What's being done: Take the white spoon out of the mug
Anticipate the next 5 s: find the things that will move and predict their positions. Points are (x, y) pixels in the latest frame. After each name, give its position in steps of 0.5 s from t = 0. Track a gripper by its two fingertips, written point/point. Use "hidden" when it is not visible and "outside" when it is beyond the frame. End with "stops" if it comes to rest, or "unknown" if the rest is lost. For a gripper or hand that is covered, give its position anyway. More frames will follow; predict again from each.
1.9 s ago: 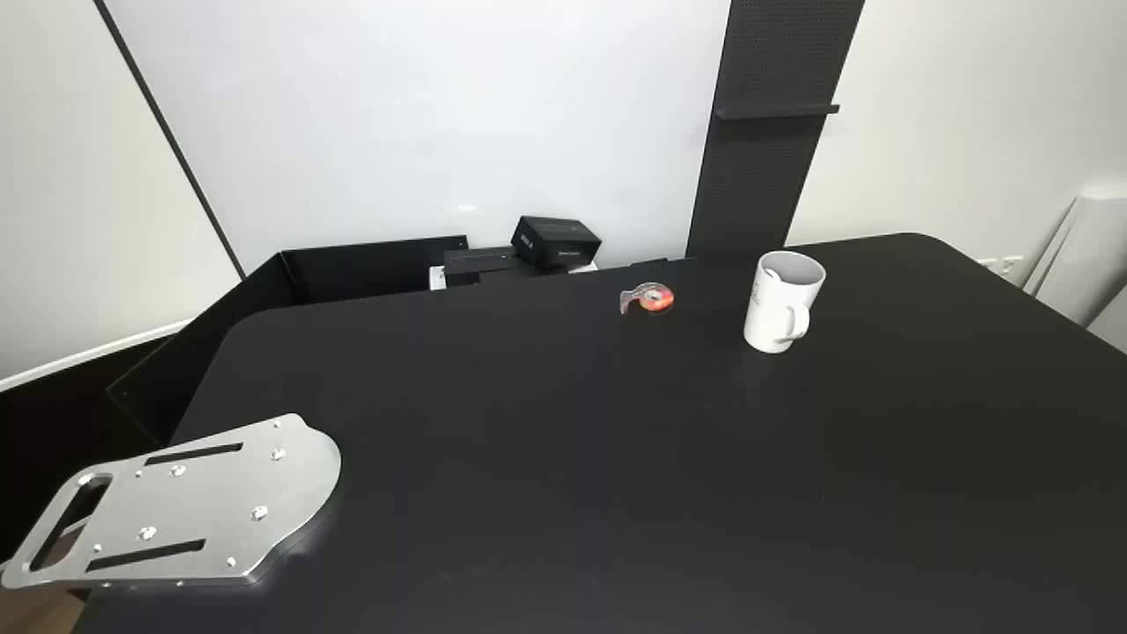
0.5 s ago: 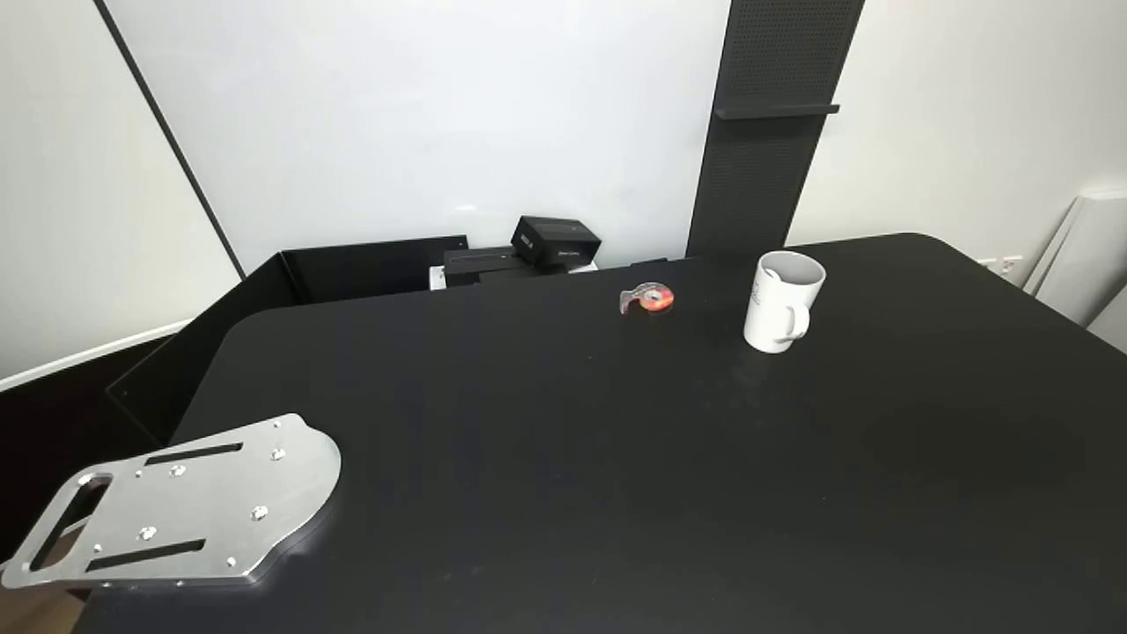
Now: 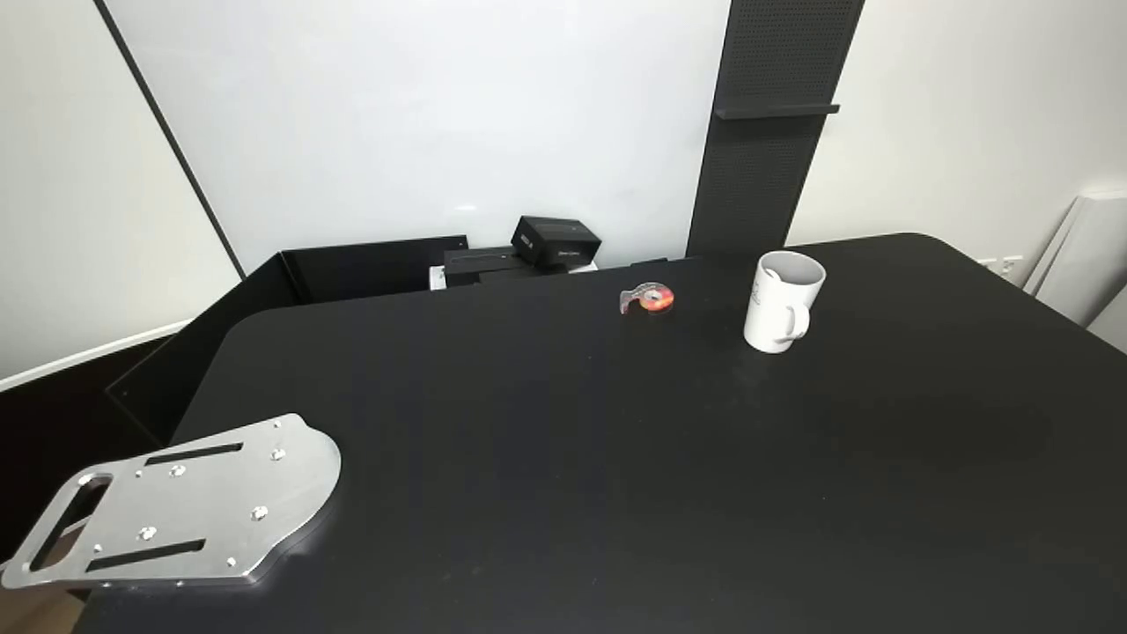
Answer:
gripper: outside outside outside/(1066, 180) (989, 163)/(901, 189) (890, 164)/(816, 195) (851, 184)/(782, 219) (853, 186)/(784, 220) (839, 196)/(772, 232) (814, 214)/(752, 252) (809, 224)/(750, 260) (803, 234)/(746, 269)

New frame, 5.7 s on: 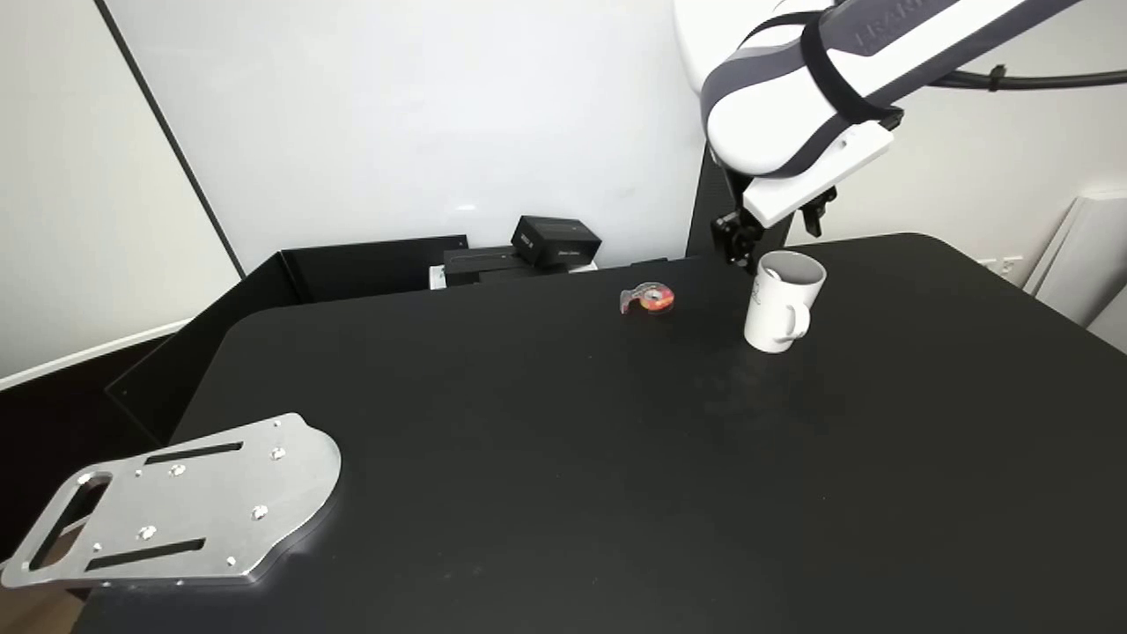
white plastic spoon: (770, 299) (770, 299) (770, 299) (770, 299) (770, 299) (772, 299) (776, 299) (773, 289) (770, 251) (779, 193) (778, 161)
gripper: (809, 234)/(752, 270) (817, 234)/(759, 271) (816, 233)/(759, 270) (820, 232)/(762, 270) (820, 239)/(763, 276) (811, 254)/(772, 280) (785, 266)/(775, 273) (780, 261)/(778, 263) (781, 214)/(779, 215) (797, 150)/(794, 151) (804, 92)/(801, 94)

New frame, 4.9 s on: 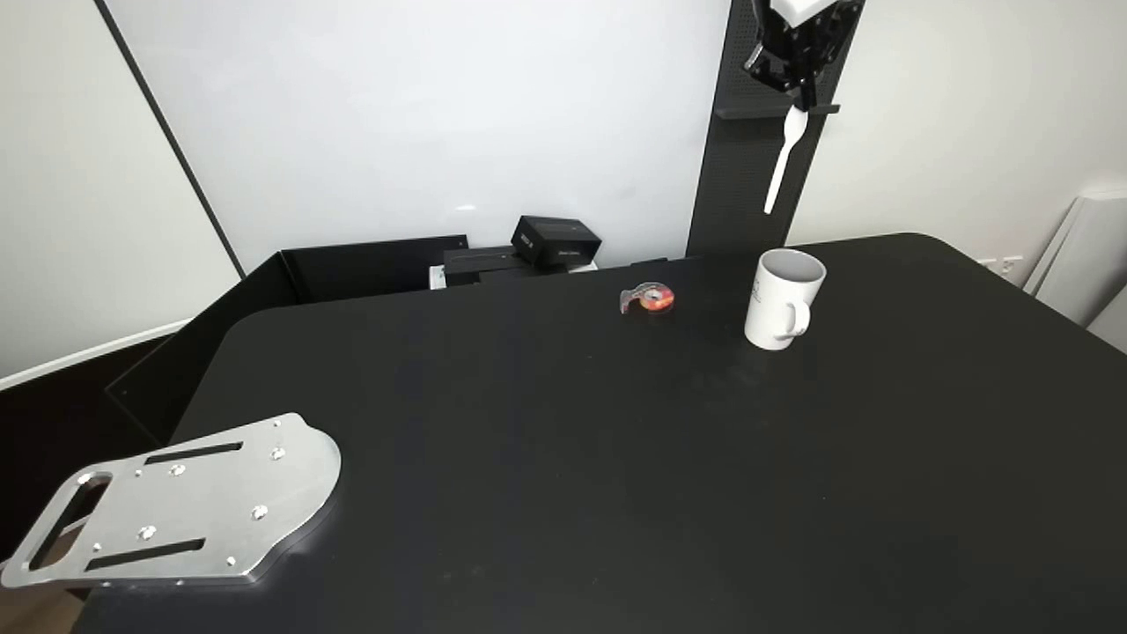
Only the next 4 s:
white plastic spoon: (785, 151) (756, 187) (726, 223) (696, 267) (669, 338) (665, 386) (653, 423) stops
gripper: (805, 104)/(802, 105) (781, 95)/(779, 97) (753, 142)/(750, 143) (720, 216)/(717, 217) (690, 289)/(687, 290) (689, 337)/(687, 338) (689, 323)/(668, 336) (677, 255)/(631, 282) (720, 261)/(662, 291)

